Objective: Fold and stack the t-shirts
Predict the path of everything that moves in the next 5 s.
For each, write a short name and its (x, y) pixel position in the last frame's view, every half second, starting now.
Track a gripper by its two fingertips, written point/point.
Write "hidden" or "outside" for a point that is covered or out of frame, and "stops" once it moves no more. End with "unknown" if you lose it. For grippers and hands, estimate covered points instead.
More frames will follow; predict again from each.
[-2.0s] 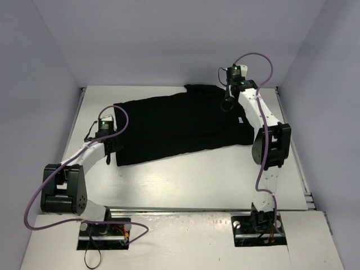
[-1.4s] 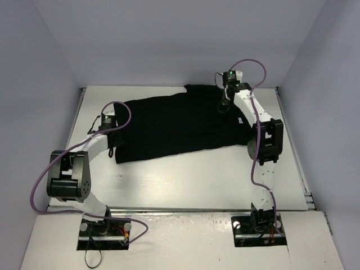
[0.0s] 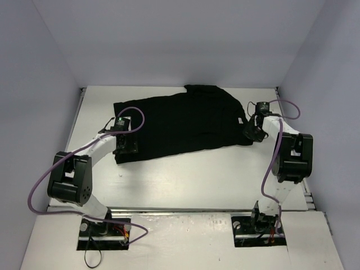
black t-shirt: (183, 124) (184, 123) (185, 123) (183, 124) (184, 125) (184, 128) (183, 131) stops
robot's left gripper: (124, 153)/(134, 152) (124, 154)/(134, 154) (119, 151)/(129, 152) (118, 140)/(129, 141) (123, 152)/(134, 152) (117, 155)/(127, 154) (118, 142)/(129, 143) (157, 128)/(167, 135) (141, 145)/(151, 149) (135, 149)/(145, 152) (135, 150)/(145, 154)
robot's right gripper: (247, 137)/(253, 140) (255, 142)/(255, 142) (259, 141)/(261, 142) (252, 130)/(256, 132) (243, 143)/(247, 144) (249, 154)/(253, 156) (249, 135)/(254, 137) (237, 138)/(241, 139) (213, 142)/(217, 142) (213, 144)/(218, 145) (214, 147)/(218, 148)

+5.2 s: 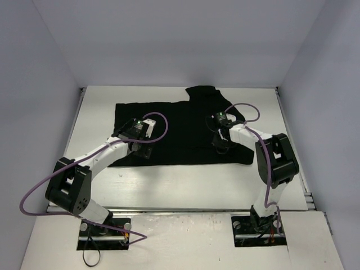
robot's left gripper: (135, 150)/(145, 154) (136, 150)/(146, 154) (136, 150)/(146, 154) (135, 150)/(146, 154) (131, 158)/(142, 161) (129, 159)/(140, 161) (132, 148)/(143, 151) (133, 149)/(144, 152) (133, 150)/(144, 153) stops
robot's right gripper: (216, 147)/(217, 147) (212, 140)/(212, 140) (209, 135)/(209, 135) (215, 144)/(221, 146) (235, 154)/(241, 156) (247, 156)/(253, 159) (226, 131)/(231, 133) (216, 145)/(220, 147) (216, 147)/(218, 148) (213, 139)/(213, 139) (197, 126)/(198, 127)

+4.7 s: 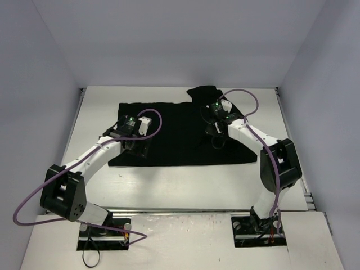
black t-shirt: (185, 131) (185, 131) (185, 131) (186, 131) (188, 134) (188, 134) (188, 139) (189, 142) (190, 141) (188, 152) (188, 155)
robot's left gripper: (134, 151)/(144, 154) (133, 152)/(144, 156) (126, 157)/(137, 158) (120, 160)/(130, 158) (116, 164)/(127, 161) (127, 151)/(138, 150) (122, 162)/(133, 160) (121, 135)/(131, 134) (131, 130)/(141, 129) (122, 145)/(132, 143) (120, 117)/(130, 116)
robot's right gripper: (209, 133)/(209, 133) (193, 129)/(197, 130) (233, 139)/(239, 141) (243, 153)/(247, 155) (254, 159)/(258, 163) (235, 146)/(240, 148) (237, 156)/(242, 158) (237, 125)/(244, 127) (230, 131)/(236, 132) (234, 144)/(240, 146) (243, 113)/(249, 115)

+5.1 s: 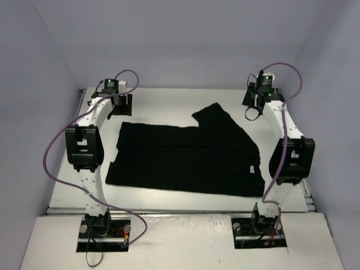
black t-shirt: (188, 156) (188, 155) (188, 155) (187, 154) (187, 154) (187, 153) (187, 153) (187, 149) (187, 142) (186, 143) (186, 146)
robot's left gripper: (120, 113)/(130, 114) (120, 122)/(129, 123) (124, 122)/(128, 123) (126, 122)/(126, 122) (126, 123)/(126, 123) (127, 124)/(127, 124) (127, 124)/(127, 124) (126, 112)/(126, 112) (123, 110)/(123, 110) (122, 121)/(122, 121) (120, 124)/(120, 124)
robot's right gripper: (245, 102)/(251, 103) (234, 107)/(240, 108) (224, 111)/(230, 112) (217, 105)/(223, 104) (214, 103)/(221, 102) (213, 100)/(219, 99) (216, 99)/(216, 99) (224, 92)/(224, 92) (233, 83)/(233, 83) (237, 100)/(237, 100) (239, 112)/(239, 112)

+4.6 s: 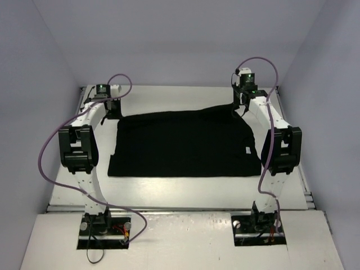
black t-shirt: (186, 143) (186, 147) (185, 150) stops
robot's left gripper: (121, 119)/(121, 119) (120, 124)/(120, 124) (120, 126)/(120, 126) (120, 129)/(120, 129) (119, 120)/(119, 120) (122, 122)/(122, 122) (121, 126)/(121, 126) (120, 132)/(122, 132) (112, 134)/(119, 134) (117, 130)/(125, 129) (128, 142)/(134, 142)
robot's right gripper: (238, 101)/(238, 101) (238, 115)/(238, 115) (242, 124)/(242, 124) (236, 137)/(236, 137) (237, 138)/(237, 138) (238, 136)/(238, 136) (239, 139)/(239, 139) (239, 145)/(239, 145) (238, 151)/(239, 151) (236, 145)/(241, 146) (225, 139)/(230, 139)

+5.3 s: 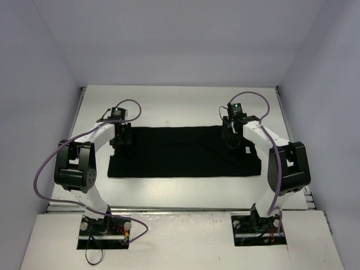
black t-shirt: (185, 152) (185, 152) (185, 152) (185, 152) (185, 152) (185, 152) (184, 150) (185, 150) (186, 150) (186, 148) (185, 143)
robot's left gripper: (120, 146)/(127, 145) (124, 136)/(132, 136) (126, 138)/(133, 138) (126, 138)/(133, 138) (126, 138)/(133, 138) (128, 135)/(135, 135) (124, 131)/(131, 130) (124, 130)/(130, 130) (123, 126)/(131, 127) (123, 133)/(130, 134) (118, 152)/(126, 152)
robot's right gripper: (225, 139)/(229, 139) (217, 137)/(222, 136) (218, 138)/(218, 138) (211, 146)/(211, 146) (202, 158)/(206, 158) (230, 132)/(235, 134) (243, 128)/(247, 130) (249, 127)/(253, 129) (249, 137)/(256, 142) (241, 144)/(249, 151) (231, 112)/(239, 116)

